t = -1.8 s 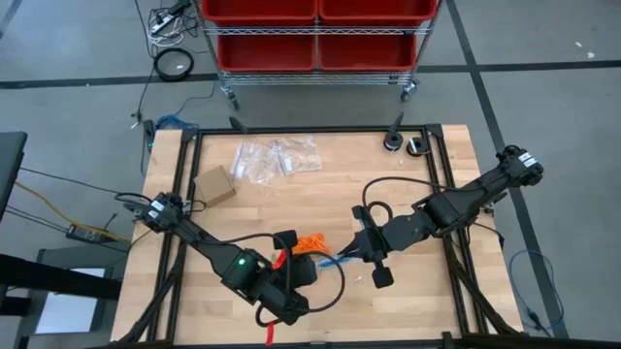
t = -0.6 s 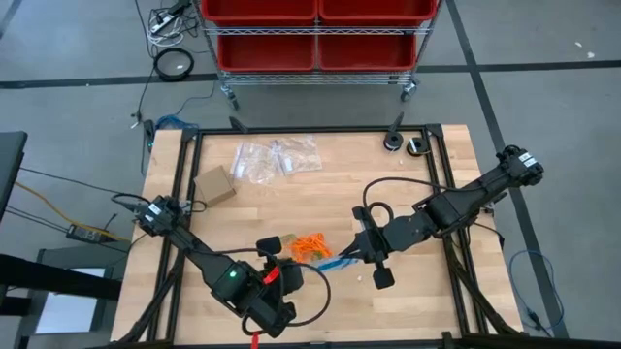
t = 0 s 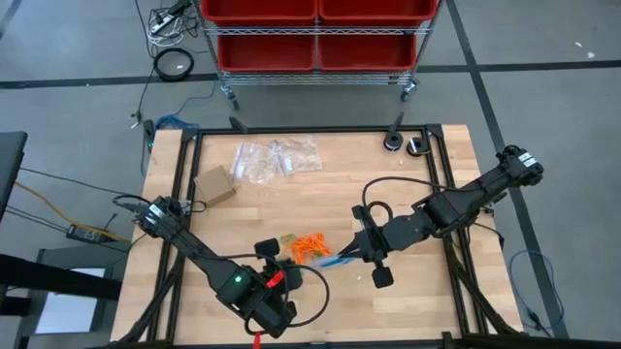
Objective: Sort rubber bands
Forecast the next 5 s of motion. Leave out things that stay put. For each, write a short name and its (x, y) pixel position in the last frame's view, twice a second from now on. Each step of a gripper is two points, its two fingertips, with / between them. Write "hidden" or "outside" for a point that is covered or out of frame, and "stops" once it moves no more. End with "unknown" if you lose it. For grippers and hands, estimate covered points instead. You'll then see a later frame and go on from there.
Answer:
clear zip bag with blue rubber bands: (328, 262) (329, 259) (330, 256) (332, 221) (335, 178) (348, 136) (360, 139) (367, 136) (378, 139) (378, 150) (377, 158)
robot's left gripper: (293, 268)/(293, 271) (295, 267)/(295, 267) (295, 259)/(297, 263) (286, 256)/(289, 264) (273, 259)/(277, 266) (264, 277)/(268, 283) (264, 275)/(268, 282) (270, 265)/(274, 272) stops
robot's right gripper: (340, 257)/(340, 257) (340, 257)/(340, 257) (338, 248)/(338, 248) (334, 225)/(334, 225) (341, 167)/(341, 167) (358, 126)/(358, 126) (372, 131)/(372, 131) (387, 130)/(387, 130) (399, 145)/(399, 145) (396, 152)/(396, 152) (395, 150)/(395, 150)

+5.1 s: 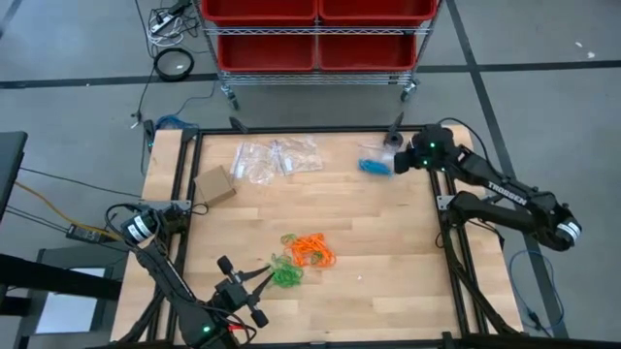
robot's left gripper: (270, 266)/(274, 272) (270, 267)/(274, 273) (270, 267)/(274, 273) (267, 264)/(271, 270) (269, 228)/(273, 233) (264, 205)/(266, 207) (265, 193)/(267, 196) (263, 199)/(264, 203) (262, 189)/(263, 193) (262, 187)/(265, 192) (261, 179)/(265, 188)
robot's right gripper: (397, 155)/(397, 155) (403, 152)/(405, 151) (408, 144)/(416, 142) (379, 188)/(380, 183) (359, 216)/(359, 208) (343, 237)/(342, 229) (341, 237)/(340, 229) (340, 236)/(340, 228) (341, 240)/(340, 231) stops

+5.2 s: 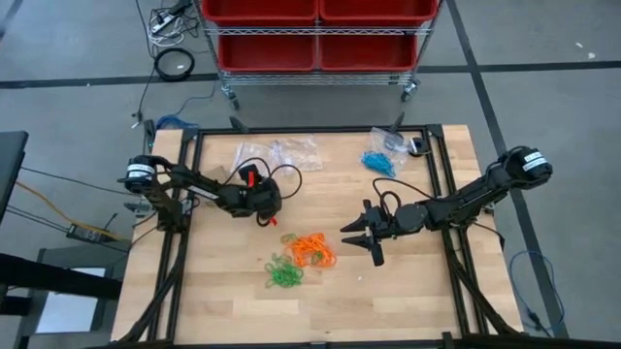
empty clear zip bag: (256, 163) (255, 161) (267, 161) (287, 161) (314, 171) (330, 202) (334, 223) (340, 233) (338, 238) (343, 239) (346, 236)
robot's left gripper: (262, 177)/(266, 186) (263, 172)/(263, 173) (277, 169)/(277, 169) (289, 159)/(289, 159) (296, 165)/(296, 165) (307, 191)/(307, 191) (308, 206)/(308, 206) (317, 216)/(317, 216) (317, 219)/(317, 219) (319, 224)/(319, 224) (320, 218)/(320, 218)
robot's right gripper: (342, 241)/(340, 232) (342, 242)/(341, 233) (342, 244)/(341, 235) (341, 239)/(340, 231) (341, 234)/(338, 226) (325, 238)/(322, 229) (321, 228)/(319, 220) (322, 234)/(320, 226) (323, 236)/(320, 228) (322, 238)/(320, 231) (322, 244)/(319, 237)

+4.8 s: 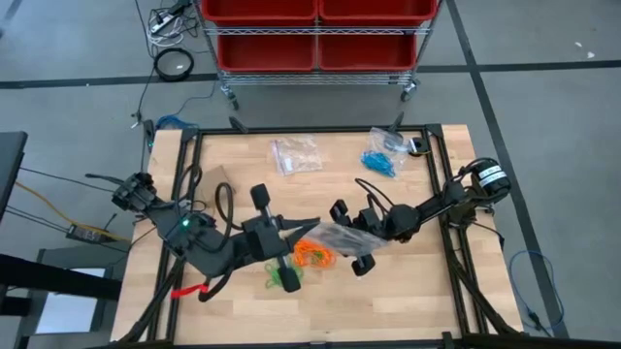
empty clear zip bag: (345, 238) (346, 234) (349, 233) (346, 233) (344, 234) (342, 236) (341, 238) (330, 240) (313, 246) (324, 257) (327, 260)
robot's left gripper: (320, 220)/(320, 220) (320, 217)/(320, 217) (322, 214)/(322, 214) (327, 219)/(327, 219) (320, 227)/(320, 227) (324, 241)/(324, 241) (316, 246)/(316, 246) (304, 253)/(309, 266) (283, 268)/(288, 283) (304, 250)/(307, 263) (320, 255)/(321, 268)
robot's right gripper: (321, 243)/(319, 236) (322, 243)/(320, 236) (325, 241)/(322, 233) (326, 244)/(324, 237) (334, 241)/(331, 233) (334, 239)/(331, 231) (333, 239)/(333, 239) (321, 237)/(321, 237) (310, 244)/(310, 244) (316, 265)/(316, 265) (322, 268)/(322, 268)

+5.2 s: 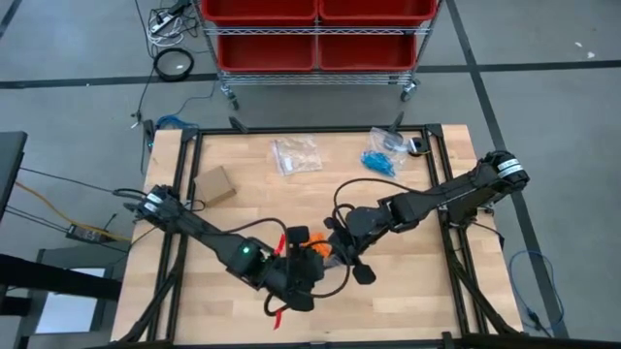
empty clear zip bag: (328, 260) (326, 260) (322, 261) (319, 265) (316, 268) (314, 267) (311, 259) (310, 255) (311, 254) stops
robot's left gripper: (323, 256)/(324, 267) (321, 262)/(321, 262) (312, 265)/(312, 265) (305, 267)/(305, 267) (302, 267)/(302, 267) (302, 266)/(302, 268) (299, 259)/(302, 270) (296, 253)/(296, 255) (294, 252)/(294, 252) (303, 246)/(304, 250) (300, 253)/(302, 257)
robot's right gripper: (324, 270)/(324, 270) (327, 269)/(327, 269) (327, 269)/(325, 266) (326, 267)/(325, 266) (327, 266)/(326, 265) (326, 264)/(326, 264) (323, 242)/(323, 242) (322, 249)/(322, 249) (322, 251)/(322, 251) (326, 239)/(326, 239) (332, 228)/(332, 228)

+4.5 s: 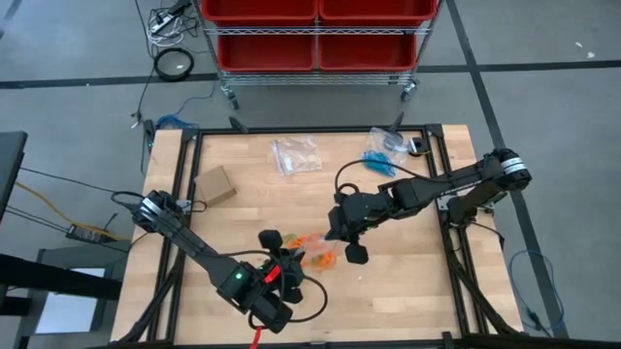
empty clear zip bag: (312, 252) (308, 250) (305, 248) (305, 248) (306, 248) (305, 246) (304, 244) (303, 240) (298, 222) (298, 219) (318, 195)
robot's left gripper: (303, 246)/(304, 250) (300, 253)/(302, 257) (295, 258)/(296, 263) (297, 243)/(300, 256) (301, 240)/(302, 250) (300, 247)/(300, 248) (307, 257)/(307, 259) (307, 253)/(307, 261) (297, 249)/(298, 261) (276, 252)/(279, 262) (274, 264)/(278, 274)
robot's right gripper: (326, 239)/(326, 239) (332, 228)/(332, 228) (315, 230)/(315, 230) (315, 232)/(315, 232) (314, 234)/(314, 234) (309, 220)/(309, 220) (306, 213)/(306, 213) (304, 209)/(304, 209) (316, 201)/(316, 201) (315, 201)/(315, 201) (330, 171)/(330, 171)

